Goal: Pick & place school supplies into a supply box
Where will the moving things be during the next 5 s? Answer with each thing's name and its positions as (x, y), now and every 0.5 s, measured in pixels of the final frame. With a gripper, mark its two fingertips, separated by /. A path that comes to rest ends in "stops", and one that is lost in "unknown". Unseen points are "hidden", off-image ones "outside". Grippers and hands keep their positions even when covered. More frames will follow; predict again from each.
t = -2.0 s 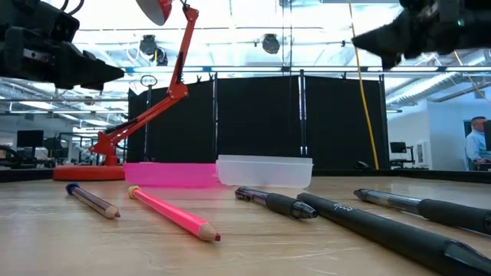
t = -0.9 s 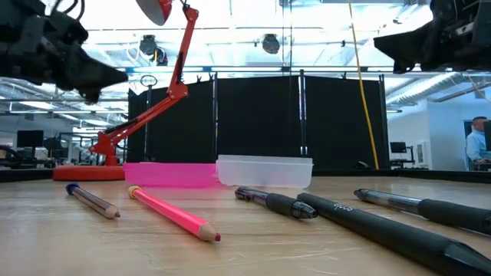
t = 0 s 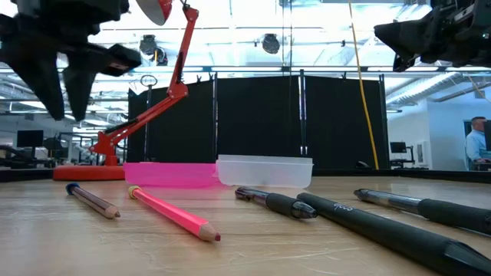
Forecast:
dark striped pencil: (93, 200) (93, 200) (92, 201) (92, 202) (106, 171) (148, 117) (229, 101) (257, 123) hidden hidden hidden
robot's left gripper: (84, 119)/(67, 119) (107, 130)/(55, 131) (82, 181)/(45, 183) (79, 205)/(55, 209) (63, 200)/(61, 200) (117, 128)/(114, 128) (252, 87)/(251, 88) (256, 116)/(255, 116) (255, 145)/(255, 145) (236, 64)/(236, 64) (143, 81)/(142, 81)

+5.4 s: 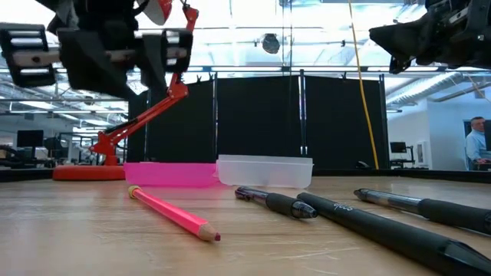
pink pencil: (174, 214) (174, 214) (174, 214) (192, 212) (195, 176) (257, 117) (251, 137) hidden hidden hidden hidden
robot's left gripper: (165, 87)/(134, 94) (173, 158)/(128, 172) (165, 190)/(129, 201) (134, 204)/(130, 205) (162, 138)/(161, 138) (229, 87)/(229, 87) (241, 105)/(241, 105) (253, 140)/(253, 140) (268, 142)/(266, 143) (260, 104)/(252, 109) outside
robot's right gripper: (369, 35)/(369, 35) (368, 38)/(368, 38) (368, 38)/(368, 38) (368, 38)/(368, 38) (368, 38)/(368, 38) (368, 42)/(368, 42) stops

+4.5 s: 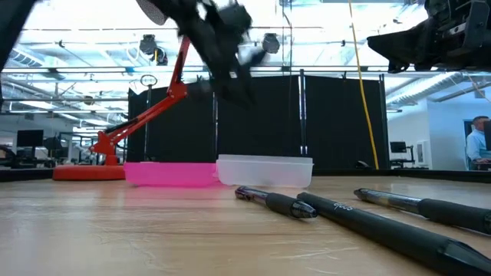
clear pen with black grip: (430, 209) (430, 209) (430, 209) (430, 209) (430, 209) (430, 209) (430, 209) (430, 209) (430, 209) (377, 147) (298, 112)
robot's left gripper: (260, 104)/(252, 109) outside (138, 74)/(138, 74) (119, 56)/(119, 56) (117, 28)/(116, 28) (121, 42)/(119, 41) (121, 56)/(118, 54) (121, 57)/(118, 56) (121, 59)/(118, 57) (121, 62)/(118, 60) (120, 63)/(117, 61)
robot's right gripper: (367, 43)/(367, 43) (367, 42)/(367, 42) (367, 40)/(367, 40) (366, 42)/(366, 42) (339, 63)/(339, 63) (340, 61)/(340, 61) (381, 129)/(400, 134) (395, 158)/(436, 161) outside (422, 223)/(427, 222) (290, 78)/(293, 79)

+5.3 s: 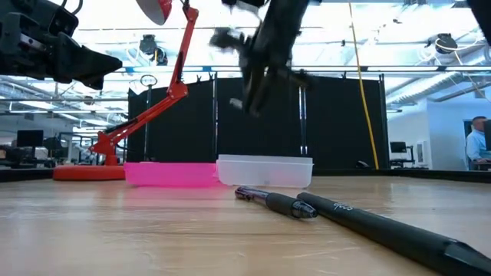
clear pen with black grip: (245, 107) (247, 150) hidden hidden hidden hidden hidden hidden hidden hidden hidden
solid black pen: (397, 236) (397, 236) (397, 236) (397, 236) (397, 236) (397, 236) (397, 236) (398, 233) (399, 228) (352, 170) (305, 112)
robot's right gripper: (247, 106)/(250, 107) (249, 150)/(252, 151) (257, 175)/(265, 177) (248, 128)/(262, 133) (258, 83)/(259, 83) (227, 111)/(227, 111) (363, 128)/(363, 128) (318, 161)/(354, 172) outside outside (322, 85)/(325, 87)

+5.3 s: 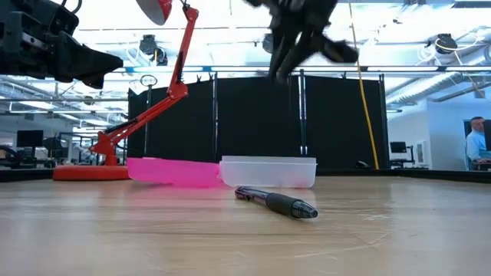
solid black pen: (276, 77) (271, 113) (266, 148) hidden hidden hidden hidden hidden hidden hidden hidden
clear pen with black grip: (276, 202) (276, 202) (276, 202) (276, 202) (276, 202) (276, 202) (276, 202) (276, 202) (284, 202) (292, 202) (298, 201)
robot's right gripper: (272, 73)/(274, 74) (258, 139)/(260, 140) (263, 158)/(265, 158) (278, 170)/(280, 170) (274, 162)/(282, 163) (277, 106)/(277, 106) (253, 56)/(253, 56) (276, 126)/(277, 127) (249, 155)/(282, 161) (345, 267)/(367, 258) (381, 274)/(383, 274)

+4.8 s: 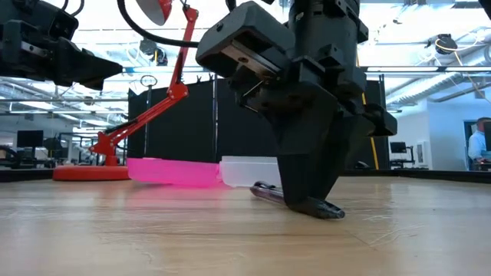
clear pen with black grip: (297, 202) (297, 201) (325, 197) (334, 196) (338, 196) (318, 190) (266, 194) (231, 198) stops
robot's right gripper: (368, 274)/(378, 269) (378, 274)/(380, 273) (297, 135)/(297, 135) (338, 152)/(343, 154) (417, 269)/(430, 257) (408, 264)/(410, 263) (332, 146)/(333, 146) (264, 112)/(264, 112) (268, 143)/(264, 145) (273, 192)/(261, 185) (283, 273)/(281, 271)

